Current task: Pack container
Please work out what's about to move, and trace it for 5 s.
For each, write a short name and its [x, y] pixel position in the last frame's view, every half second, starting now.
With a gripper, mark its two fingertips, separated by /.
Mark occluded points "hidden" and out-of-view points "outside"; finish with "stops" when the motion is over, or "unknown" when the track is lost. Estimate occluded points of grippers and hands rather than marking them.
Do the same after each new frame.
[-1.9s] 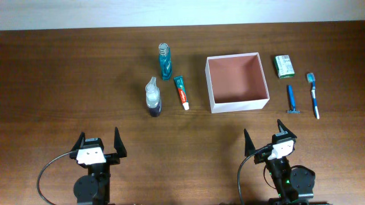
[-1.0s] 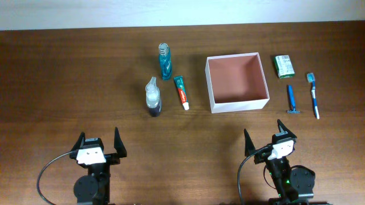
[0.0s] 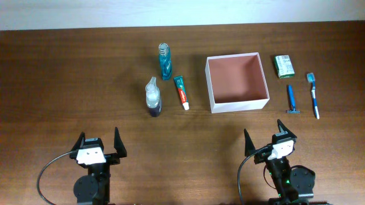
robot's left gripper: [84, 134]/[115, 129] [85, 125]/[118, 124] [91, 100]/[128, 112] [115, 39]/[144, 61] [141, 56]/[170, 75] [138, 37]/[170, 48] [153, 39]/[180, 46] [153, 41]/[179, 46] [151, 49]/[177, 53] [152, 55]/[177, 58] [152, 55]/[177, 58]

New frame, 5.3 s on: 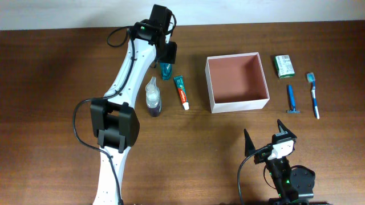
teal mouthwash bottle: [165, 61] [166, 55] [168, 40] [211, 43] [241, 67] [233, 75] hidden hidden hidden hidden hidden
robot's left gripper: [157, 56]/[171, 58] [160, 56]/[169, 57] [160, 39]/[170, 41] [212, 40]/[222, 45] [236, 58]/[246, 64] [226, 66]/[236, 69] [220, 64]/[231, 65] [216, 64]/[226, 65] [213, 64]/[223, 65] [205, 61]/[215, 62] [205, 62]/[215, 62]

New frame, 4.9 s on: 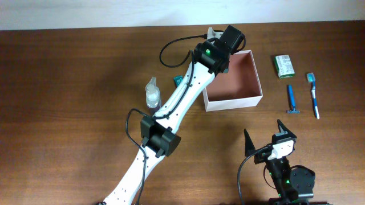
robot's left gripper: [205, 61]/[215, 62] [204, 62]/[216, 62] [202, 57]/[220, 58] [187, 35]/[213, 38] [133, 36]/[166, 36] [129, 71]/[158, 73] [129, 86]/[158, 90] [133, 88]/[161, 90] [139, 92]/[166, 94] [143, 93]/[160, 95] [148, 92]/[157, 93]

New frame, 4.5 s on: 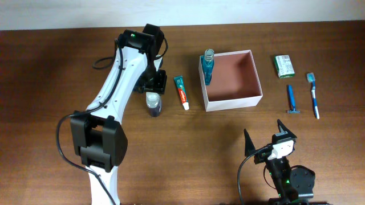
clear pump bottle with purple liquid: [153, 98] [153, 97] [158, 79] [169, 36] [222, 66] [245, 64] [238, 64] [225, 59] [225, 61] stops
robot's left gripper: [143, 93]/[160, 95] [148, 92]/[157, 93] [149, 82]/[157, 83] [162, 28]/[172, 29] [239, 24]/[247, 27] [253, 34]/[262, 38] [241, 44]/[249, 47] [229, 36]/[237, 39] [228, 42]/[237, 45] [228, 43]/[238, 47] [230, 30]/[245, 36]

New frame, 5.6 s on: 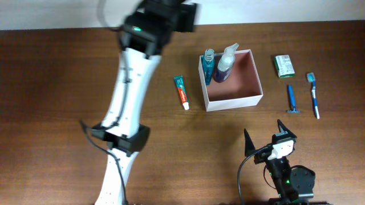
robot's left gripper: [148, 8]/[181, 12] [80, 46]/[110, 35] [86, 51]/[114, 40] [87, 46]/[115, 34] stops
robot's right gripper: [246, 130]/[275, 122] [246, 130]/[275, 122] [245, 128]/[275, 118] [284, 98]/[325, 91] [301, 49]/[337, 45] [282, 57]/[310, 55] [279, 51]/[304, 49] [274, 61]/[297, 57] [271, 67]/[294, 63] [269, 72]/[291, 68] [274, 69]/[287, 66]

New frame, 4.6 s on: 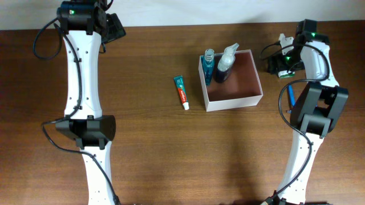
green and white soap box: [284, 66] [282, 67] [282, 68] [279, 62] [275, 56] [258, 64] [250, 76] [244, 85] stops
robot's right gripper: [269, 71]/[291, 67] [275, 69]/[286, 67] [275, 70]/[286, 68] [287, 51]/[300, 50] [265, 57]/[277, 56] [249, 66]/[260, 66] [236, 70]/[249, 69] [237, 70]/[253, 68] [280, 60]/[305, 60] [295, 83]/[319, 85] [283, 101]/[305, 102]

